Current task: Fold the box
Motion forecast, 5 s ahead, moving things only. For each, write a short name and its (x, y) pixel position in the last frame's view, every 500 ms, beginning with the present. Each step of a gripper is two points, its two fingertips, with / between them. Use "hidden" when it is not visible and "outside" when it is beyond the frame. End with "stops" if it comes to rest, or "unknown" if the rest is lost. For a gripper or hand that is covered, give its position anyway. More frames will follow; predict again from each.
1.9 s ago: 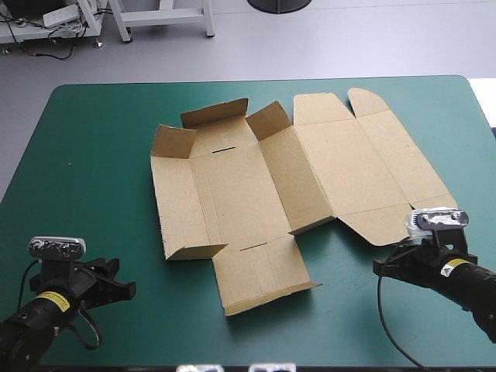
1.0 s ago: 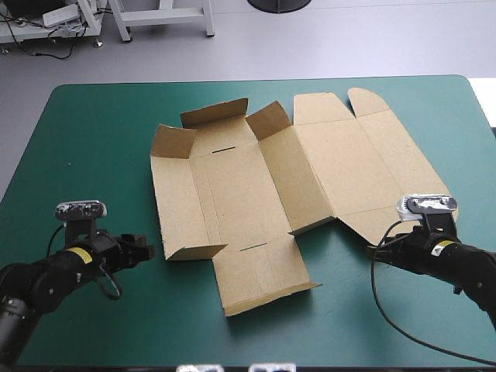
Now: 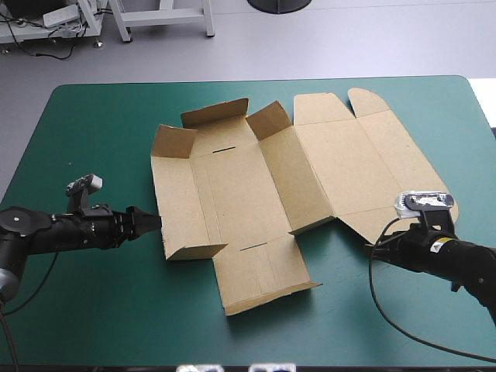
brown cardboard box: (291, 188) (291, 188) (291, 188) (291, 188) (292, 188) (294, 191) (272, 203) (257, 219) (248, 238) (249, 235) (241, 230)
left gripper: (160, 219)/(160, 226) (168, 222)/(165, 230) (175, 225)/(171, 235) (190, 231)/(184, 236) (188, 229)/(186, 234) (185, 231)/(182, 236) (153, 205)/(150, 209) (143, 189)/(139, 190) (150, 181)/(146, 180) (165, 163)/(162, 159) (171, 150)/(169, 146)

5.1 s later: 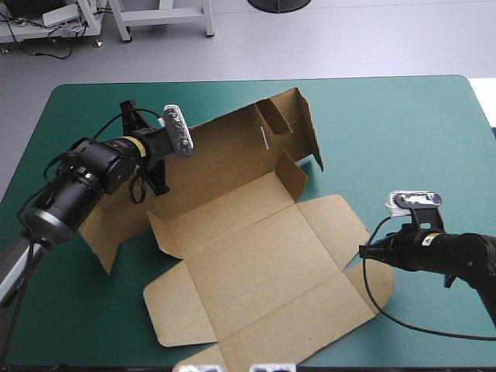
brown cardboard box: (239, 229) (236, 238) (235, 240) (234, 244) (233, 244) (231, 243) stops
left gripper: (172, 148)/(170, 143) (174, 164)/(172, 159) (171, 166)/(168, 160) (175, 171)/(172, 165) (176, 174)/(174, 168) (169, 167)/(167, 162) stops
right gripper: (377, 243)/(389, 242) (358, 217)/(370, 215) (333, 162)/(344, 160) (309, 109)/(319, 108) (303, 103)/(314, 102) (305, 118)/(315, 117) (303, 126)/(314, 126) (302, 136)/(312, 136) (302, 146)/(310, 145) (295, 161)/(301, 159) (290, 167)/(296, 162)

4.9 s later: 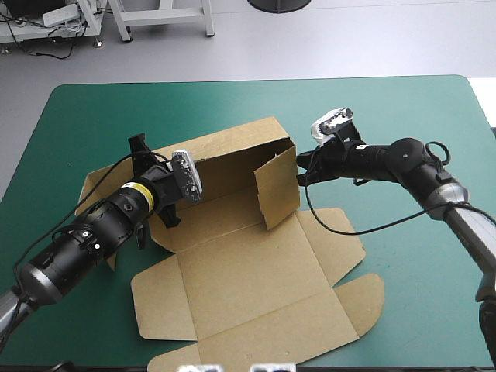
brown cardboard box: (229, 243) (229, 243) (228, 243) (228, 242) (227, 242) (224, 243) (221, 247) (221, 245) (232, 243) (247, 248) (260, 257)
left gripper: (172, 167)/(170, 161) (172, 167)/(170, 161) (172, 167)/(170, 161) (174, 165)/(171, 160) (172, 164)/(170, 159) (170, 166)/(167, 158) (176, 187)/(165, 162) (178, 206)/(159, 169) (160, 181)/(131, 149) (130, 167)/(102, 148) (96, 172)/(76, 164)
right gripper: (291, 165)/(297, 160) (284, 174)/(292, 171) (269, 177)/(277, 173) (269, 167)/(280, 162) (271, 169)/(281, 164) (271, 170)/(279, 166) (268, 172)/(277, 168) (272, 172)/(281, 169) (289, 167)/(296, 164) (308, 170)/(315, 168) (327, 180)/(334, 179)

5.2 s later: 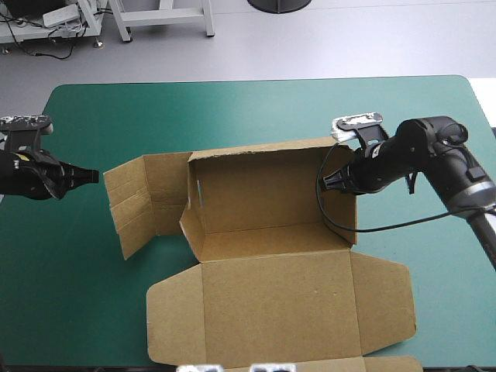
brown cardboard box: (265, 261) (272, 263) (278, 260) (278, 257) (278, 257) (278, 257) (278, 257) (292, 233) (308, 206) (316, 185) (296, 190)
left gripper: (82, 174)/(67, 170) (89, 175)/(75, 173) (91, 174)/(77, 172) (91, 174)/(77, 172) (92, 175)/(78, 173) (94, 175)/(80, 173) (94, 175)/(80, 173) (106, 171)/(96, 170) (120, 166)/(114, 167) (138, 158)/(135, 162) (167, 142)/(165, 145)
right gripper: (335, 184)/(342, 184) (337, 186)/(344, 185) (325, 177)/(335, 176) (321, 167)/(336, 166) (316, 166)/(332, 164) (312, 178)/(331, 172) (312, 182)/(326, 177) (341, 160)/(353, 156) (375, 133)/(385, 131) (401, 111)/(409, 111) (394, 106)/(403, 105)

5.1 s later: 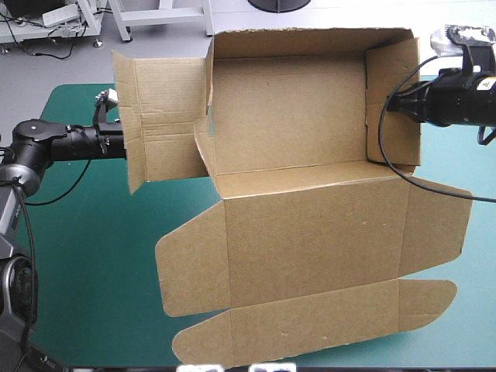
brown cardboard box: (293, 191) (302, 185) (300, 197) (303, 201) (303, 203) (291, 206) (274, 213) (261, 219) (250, 226) (243, 234) (237, 242)
left gripper: (172, 139)/(171, 143) (184, 128)/(183, 131) (195, 126)/(194, 129) (204, 124)/(204, 128) (208, 124)/(208, 128) (205, 130)/(205, 135) (200, 140)/(197, 144) (190, 148)/(181, 151) (182, 155)/(167, 156) (178, 158)/(164, 158) (175, 160)/(160, 160)
right gripper: (393, 105)/(401, 105) (386, 108)/(395, 107) (372, 115)/(381, 114) (370, 117)/(379, 117) (368, 119)/(377, 118) (356, 122)/(365, 122) (337, 129)/(346, 128) (322, 136)/(331, 135) (309, 144)/(318, 143) (306, 152)/(315, 151) (302, 161)/(312, 160)

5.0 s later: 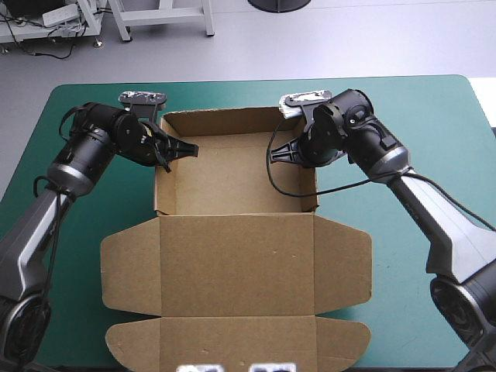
brown cardboard box: (236, 243) (238, 248) (239, 253) (241, 258) stops
left gripper: (175, 160)/(160, 160) (180, 167)/(166, 167) (184, 174)/(172, 173) (188, 181)/(177, 179) (184, 161)/(163, 158) (179, 140)/(149, 135) (158, 190)/(118, 177) (147, 225)/(106, 211) (146, 231)/(105, 217) stops
right gripper: (302, 161)/(312, 160) (300, 169)/(312, 167) (297, 176)/(312, 174) (295, 184)/(312, 181) (301, 168)/(328, 165) (311, 155)/(340, 150) (330, 173)/(359, 168) (307, 160)/(338, 156) (283, 158)/(318, 155) (287, 168)/(312, 166) (297, 181)/(310, 178)

